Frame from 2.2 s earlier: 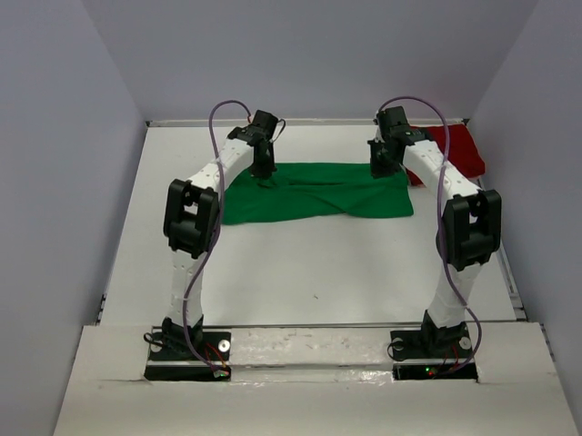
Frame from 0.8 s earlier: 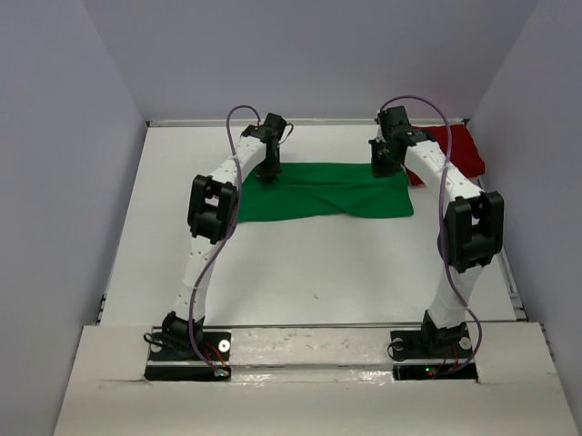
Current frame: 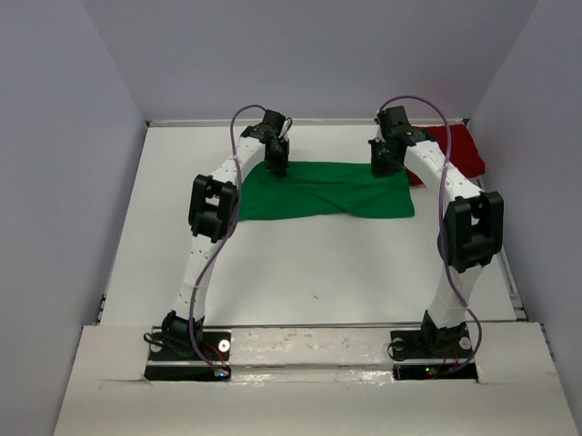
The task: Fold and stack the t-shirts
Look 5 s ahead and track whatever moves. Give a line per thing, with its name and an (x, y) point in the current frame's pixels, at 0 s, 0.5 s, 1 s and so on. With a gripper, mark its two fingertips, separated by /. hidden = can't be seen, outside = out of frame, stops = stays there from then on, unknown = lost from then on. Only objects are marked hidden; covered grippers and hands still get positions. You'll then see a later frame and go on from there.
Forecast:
green t-shirt: (316, 190) (316, 190) (316, 190) (316, 190) (316, 189) (316, 195) (316, 205) stops
robot's left gripper: (287, 176)/(287, 176) (269, 167)/(277, 167) (274, 166)/(274, 166) (279, 183)/(279, 183) (277, 182)/(277, 182) (272, 176)/(272, 176) (274, 177)/(274, 177) (277, 178)/(277, 178) (278, 178)/(278, 178) stops
robot's right gripper: (376, 176)/(376, 176) (377, 179)/(377, 179) (377, 174)/(377, 174) (384, 180)/(384, 180) (383, 192)/(383, 192) (382, 210)/(382, 210) (354, 234)/(354, 234) (344, 232)/(344, 232) (371, 204)/(371, 204) (373, 209)/(373, 209) (368, 215)/(368, 215)

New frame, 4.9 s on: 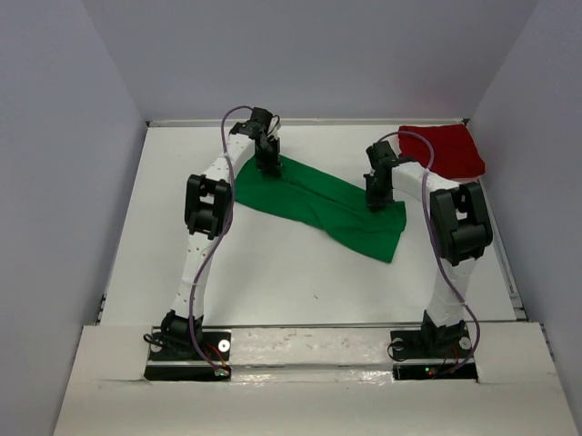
green t-shirt: (318, 205) (313, 210) (297, 219) (285, 228) (288, 232) stops
robot's left gripper: (280, 176)/(280, 176) (286, 174)/(286, 174) (291, 171)/(291, 171) (298, 170)/(298, 170) (316, 181)/(316, 181) (301, 160)/(306, 160) (274, 110)/(278, 110) (273, 171)/(273, 171) (272, 180)/(272, 180) (272, 191)/(272, 191) (276, 197)/(276, 197)
robot's right gripper: (370, 211)/(370, 211) (353, 229)/(353, 229) (320, 255)/(320, 255) (296, 270)/(296, 270) (286, 272)/(286, 272) (295, 267)/(295, 267) (317, 235)/(317, 235) (312, 169)/(312, 169) (323, 203)/(323, 203) (323, 210)/(323, 210) (323, 209)/(323, 209)

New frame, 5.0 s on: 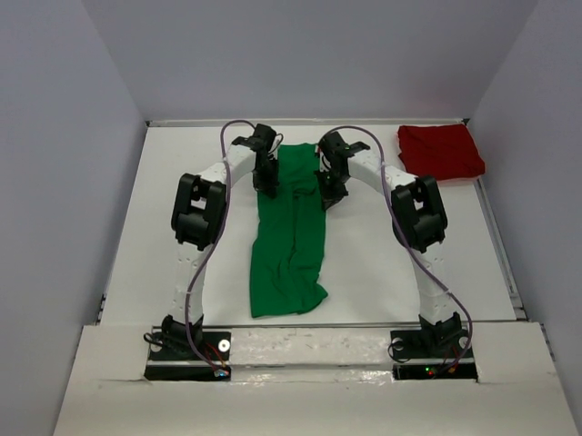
green t-shirt: (289, 233) (293, 224) (312, 217) (318, 214) (318, 214) (313, 215) (306, 215) stops
robot's left gripper: (275, 197)/(275, 197) (282, 187)/(282, 187) (288, 184)/(288, 184) (284, 180)/(284, 180) (280, 178)/(280, 178) (280, 178)/(280, 178) (281, 178)/(281, 178) (257, 170)/(271, 168) (253, 210)/(271, 206) (260, 240)/(275, 235) (260, 252)/(275, 247)
robot's right gripper: (323, 209)/(323, 209) (322, 198)/(322, 198) (338, 183)/(338, 183) (343, 190)/(343, 190) (350, 210)/(350, 210) (346, 225)/(346, 225) (333, 237)/(333, 237) (337, 232)/(340, 231) (344, 266)/(355, 265) (339, 281)/(350, 281) (330, 282)/(340, 283)

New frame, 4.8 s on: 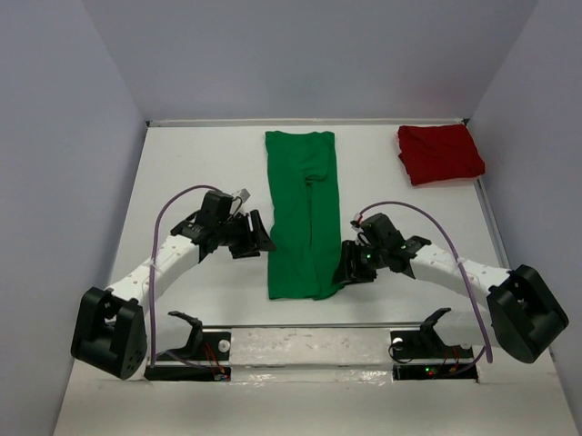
robot's left gripper: (260, 252)/(275, 247) (258, 255)/(274, 251) (257, 285)/(274, 281) (264, 294)/(280, 290) (276, 300)/(289, 295) (276, 299)/(287, 296) (270, 297)/(282, 293) (278, 296)/(278, 296) (281, 295)/(281, 295) stops
robot's right gripper: (332, 282)/(342, 283) (333, 278)/(343, 279) (343, 275)/(354, 276) (342, 279)/(354, 280) (342, 281)/(353, 282) (340, 281)/(351, 282) (338, 280)/(349, 281) (338, 281)/(349, 282) stops

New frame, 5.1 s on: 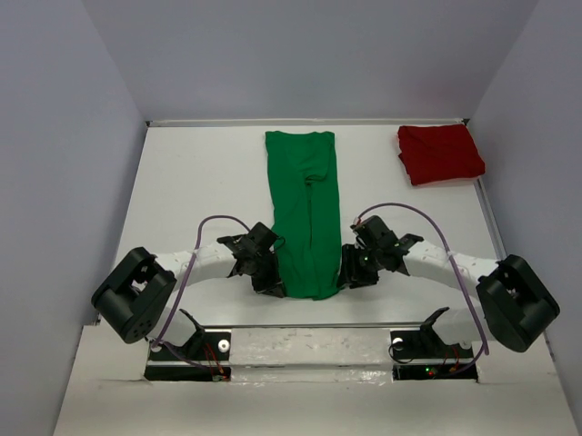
green t-shirt: (305, 215) (305, 215) (306, 219) (306, 223) (306, 212) (306, 201) (306, 198) (307, 196) stops
robot's left gripper: (284, 294)/(284, 294) (284, 294)/(284, 294) (281, 290)/(281, 290) (274, 290)/(274, 290) (285, 259)/(285, 259) (279, 226)/(279, 226) (282, 207)/(282, 207) (282, 206)/(282, 206) (283, 204)/(283, 204) (275, 197)/(291, 193) (267, 191)/(285, 188)
robot's right gripper: (336, 286)/(347, 287) (340, 290)/(340, 290) (341, 301)/(341, 301) (344, 297)/(344, 297) (330, 262)/(330, 262) (338, 225)/(338, 225) (341, 214)/(341, 214) (346, 207)/(346, 207) (343, 198)/(343, 198) (336, 193)/(339, 193) (334, 189)/(344, 187)

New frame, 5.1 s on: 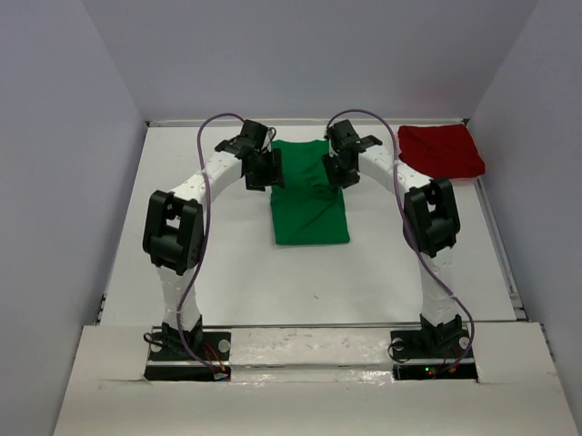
robot's left gripper: (266, 189)/(284, 186) (275, 196)/(292, 194) (295, 215)/(295, 215) (301, 209)/(301, 209) (295, 205)/(295, 205) (279, 211)/(283, 211) (265, 235)/(284, 234) (280, 242)/(298, 239) (280, 241)/(297, 238) (280, 240)/(298, 236) (280, 237)/(296, 232)
robot's right gripper: (334, 189)/(344, 186) (334, 176)/(340, 175) (337, 209)/(337, 209) (324, 188)/(324, 188) (321, 191)/(321, 191) (324, 183)/(324, 183) (341, 196)/(357, 193) (340, 231)/(354, 232) (341, 228)/(355, 228) stops

